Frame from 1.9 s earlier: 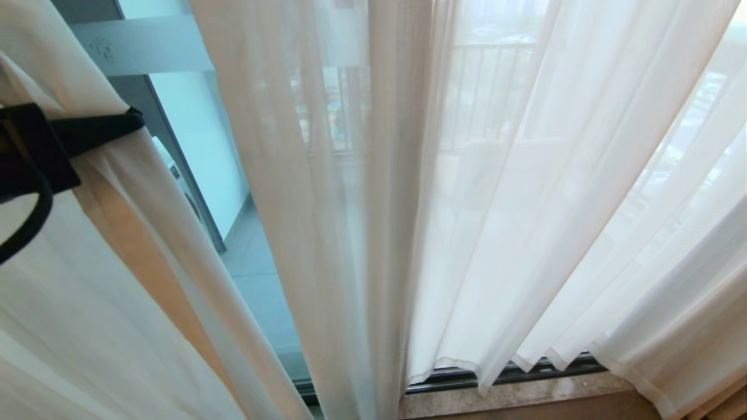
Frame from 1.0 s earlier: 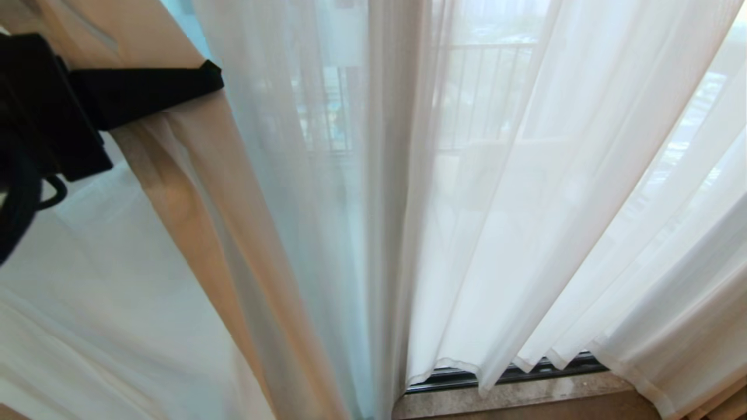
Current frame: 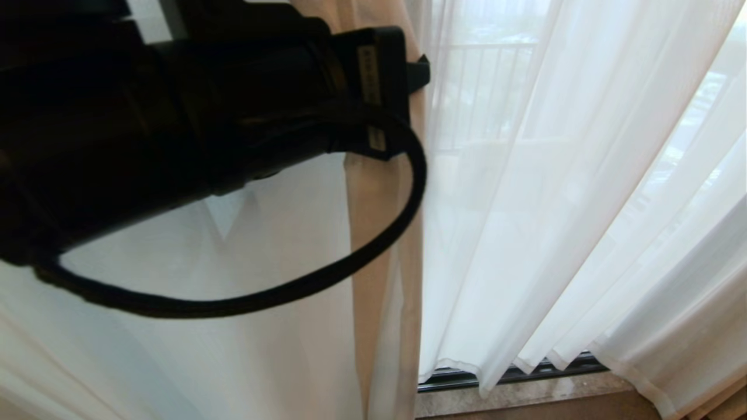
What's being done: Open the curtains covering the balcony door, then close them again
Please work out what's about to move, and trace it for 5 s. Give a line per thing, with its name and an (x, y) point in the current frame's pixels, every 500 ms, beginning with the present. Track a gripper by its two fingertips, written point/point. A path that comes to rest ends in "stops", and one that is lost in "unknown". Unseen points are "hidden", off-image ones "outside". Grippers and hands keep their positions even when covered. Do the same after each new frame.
white sheer curtain panel: (212, 222) (249, 222) (272, 218) (293, 215) (311, 212) (325, 209) (333, 206) (336, 205) (336, 205) (321, 207) (309, 209)
left gripper: (428, 73)/(425, 62) (528, 67)/(523, 58) (589, 77)/(585, 68) (644, 91)/(640, 82) (700, 105)/(696, 95) (732, 125)/(729, 116) (738, 148)/(735, 139) (742, 161)/(738, 152) (742, 162)/(739, 153) (727, 138)/(698, 127) (700, 124)/(645, 112)

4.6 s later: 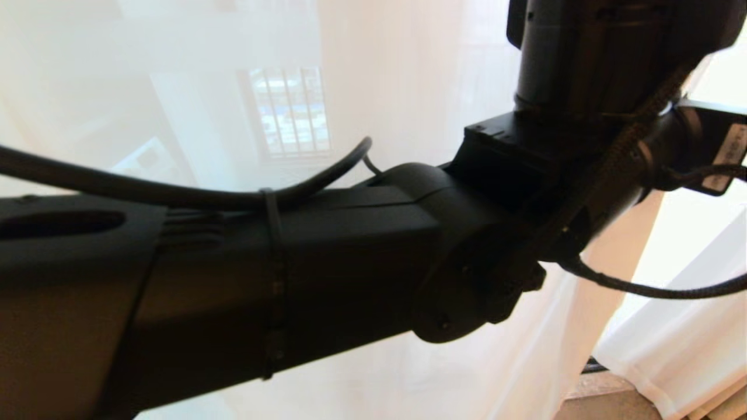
white sheer curtain panel: (317, 208) (307, 209) (296, 210) (271, 212) (255, 214) (234, 214) (210, 213) (197, 211) stops
left gripper: (724, 133)/(689, 121) (694, 122)/(634, 109) (663, 111)/(579, 97) (591, 89)/(504, 79) (552, 89)/(460, 80) (488, 121)/(390, 109) (411, 161)/(310, 146) (345, 187)/(242, 167) (287, 204)/(182, 181) (228, 219)/(120, 197) (197, 217)/(130, 206)

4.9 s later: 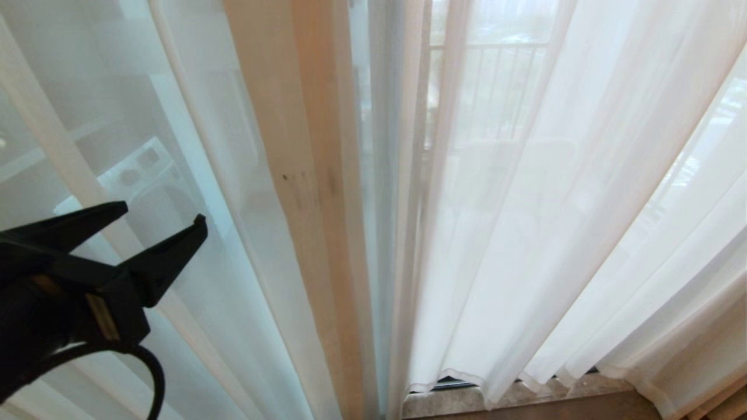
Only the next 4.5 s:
left gripper: (202, 218)/(126, 207) (164, 211)/(156, 204) (126, 215)/(123, 209) (89, 226)/(85, 220) (52, 311)/(48, 305) (22, 379)/(19, 373) outside outside outside outside

